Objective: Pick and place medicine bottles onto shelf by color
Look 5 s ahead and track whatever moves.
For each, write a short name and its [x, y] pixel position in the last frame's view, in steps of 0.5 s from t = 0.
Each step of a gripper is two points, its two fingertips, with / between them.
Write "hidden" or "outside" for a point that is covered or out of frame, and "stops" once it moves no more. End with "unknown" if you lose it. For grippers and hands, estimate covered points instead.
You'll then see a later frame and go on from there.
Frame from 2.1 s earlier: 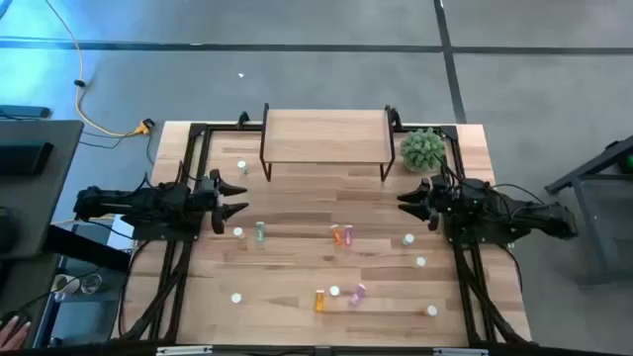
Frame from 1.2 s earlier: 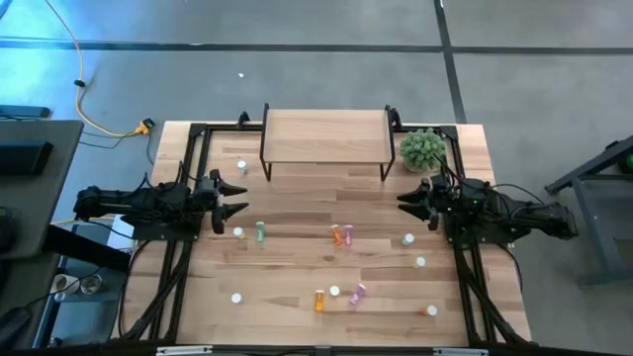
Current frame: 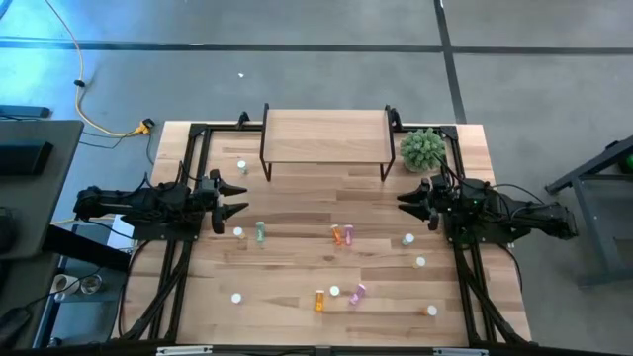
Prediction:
robot's left gripper: [248, 192]/[249, 205] [248, 192]/[249, 205] [248, 193]/[249, 204] [247, 206]/[243, 218] [240, 205]/[237, 217] [231, 215]/[231, 228] [232, 219]/[233, 233] [236, 223]/[238, 237] [238, 225]/[240, 237] stops

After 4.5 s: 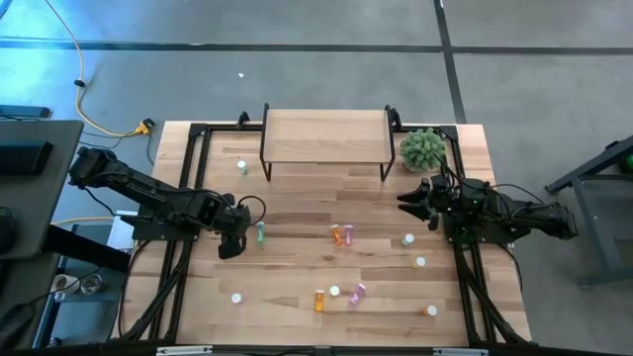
robot's left gripper: [238, 228]/[239, 235] [243, 227]/[244, 234] [258, 179]/[262, 185] [267, 115]/[272, 120] [271, 112]/[277, 117] [273, 118]/[279, 122] [274, 117]/[280, 121] [272, 115]/[280, 121] [274, 111]/[283, 117] [273, 99]/[280, 108] [272, 116]/[277, 125]

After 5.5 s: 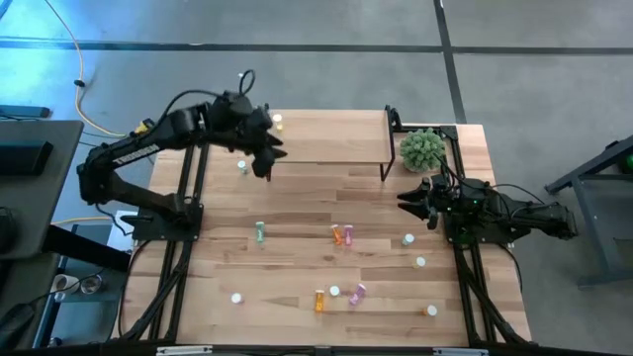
robot's left gripper: [283, 146]/[287, 156] [301, 181]/[305, 190] [288, 193]/[295, 202] [292, 205]/[295, 215] [299, 208]/[299, 220] stops
robot's right gripper: [397, 205]/[396, 197] [398, 201]/[396, 196] [398, 202]/[397, 196] [408, 201]/[405, 196] [417, 205]/[420, 200] [420, 229]/[425, 223] [424, 233]/[431, 227] [428, 222]/[434, 214] [426, 226]/[433, 218] [422, 237]/[429, 230] [411, 241]/[420, 236]

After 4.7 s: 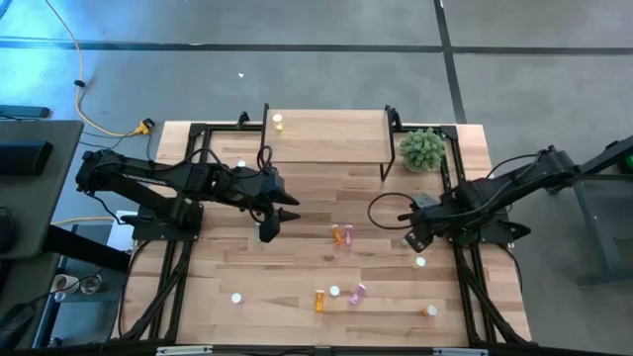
purple medicine bottle: [348, 234] [348, 234] [348, 234] [348, 234] [348, 234] hidden hidden hidden hidden hidden [325, 219]
robot's left gripper: [299, 205]/[300, 216] [298, 205]/[299, 217] [296, 205]/[297, 217] [293, 206]/[294, 218] [293, 204]/[294, 216] [287, 193]/[291, 207] [282, 184]/[286, 198] [282, 183]/[285, 197] [281, 184]/[284, 197] [277, 187]/[280, 200] [271, 204]/[272, 217]
robot's right gripper: [416, 240]/[424, 233] [409, 242]/[420, 237] [405, 240]/[416, 237] [402, 242]/[413, 239] [398, 246]/[408, 240] [354, 243]/[362, 238] [345, 236]/[354, 234] [346, 240]/[355, 237] [347, 241]/[356, 239] [351, 242]/[356, 241] [337, 237]/[341, 235]

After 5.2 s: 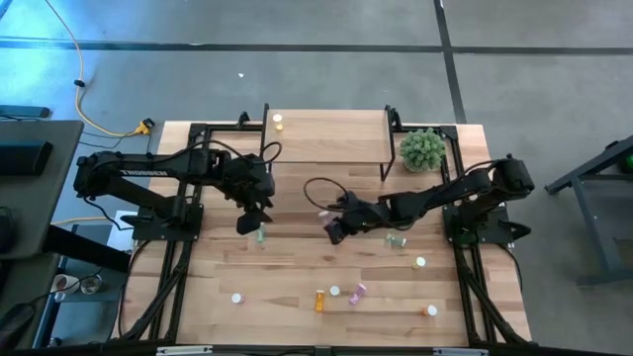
purple medicine bottle: [325, 219] [311, 203] [306, 174] [306, 151] [305, 135] [303, 134] [302, 133] [301, 131] [301, 129] [300, 127] [315, 127]
robot's left gripper: [271, 208]/[270, 221] [278, 196]/[276, 210] [290, 178]/[288, 192] [303, 151]/[302, 166] [306, 127]/[306, 144] [305, 123]/[307, 140] [305, 124]/[307, 137] [305, 127]/[306, 135] [303, 123]/[305, 130] [302, 123]/[305, 130] [322, 125]/[325, 132]
robot's right gripper: [323, 228]/[327, 226] [307, 213]/[309, 210] [301, 180]/[303, 176] [302, 158]/[304, 152] [303, 143]/[304, 137] [299, 145]/[301, 139] [298, 144]/[300, 138] [298, 143]/[300, 138] [301, 147]/[305, 137] [322, 116]/[329, 105] [328, 103]/[332, 91]

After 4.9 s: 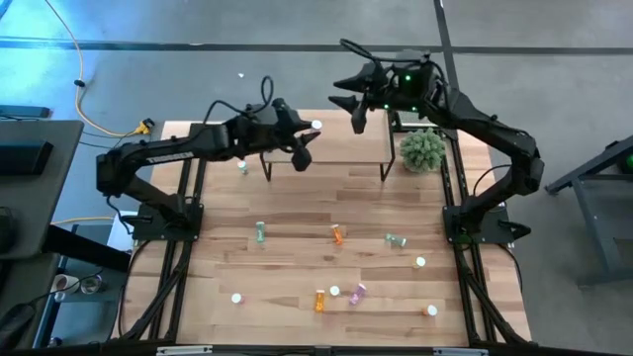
purple medicine bottle: [314, 128] [321, 125] [325, 124] [325, 123] [325, 123] [326, 121] [345, 104] [360, 100] [366, 109] [371, 118] [374, 122]
robot's left gripper: [317, 126]/[320, 132] [327, 123]/[331, 129] [328, 119]/[332, 126] [329, 118]/[333, 124] [329, 118]/[332, 125] [326, 120]/[332, 130] [315, 108]/[324, 121] [308, 103]/[317, 117] stops
robot's right gripper: [328, 99]/[332, 87] [325, 121]/[329, 110] [324, 124]/[327, 114] [325, 122]/[328, 115] [323, 123]/[326, 118] [324, 123]/[326, 117] [340, 103]/[343, 97] [369, 95]/[373, 90] [364, 118]/[368, 114] [369, 123]/[372, 119] [370, 122]/[374, 118]

